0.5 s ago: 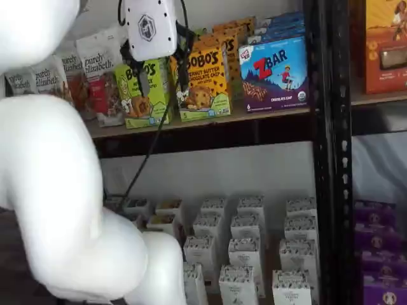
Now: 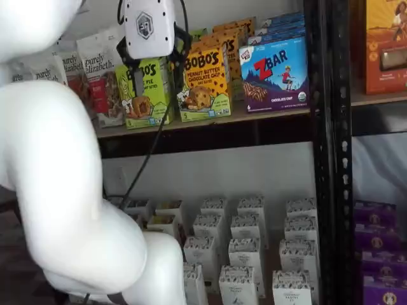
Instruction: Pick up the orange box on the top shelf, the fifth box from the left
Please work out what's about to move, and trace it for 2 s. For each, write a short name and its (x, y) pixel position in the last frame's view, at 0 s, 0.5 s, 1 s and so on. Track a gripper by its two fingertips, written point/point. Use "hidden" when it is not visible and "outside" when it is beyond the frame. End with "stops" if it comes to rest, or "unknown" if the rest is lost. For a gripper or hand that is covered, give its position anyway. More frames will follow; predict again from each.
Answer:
gripper: (143, 92)/(179, 90) (150, 88)/(185, 83) (157, 80)/(190, 73) (164, 72)/(195, 61) (165, 63)/(196, 56)

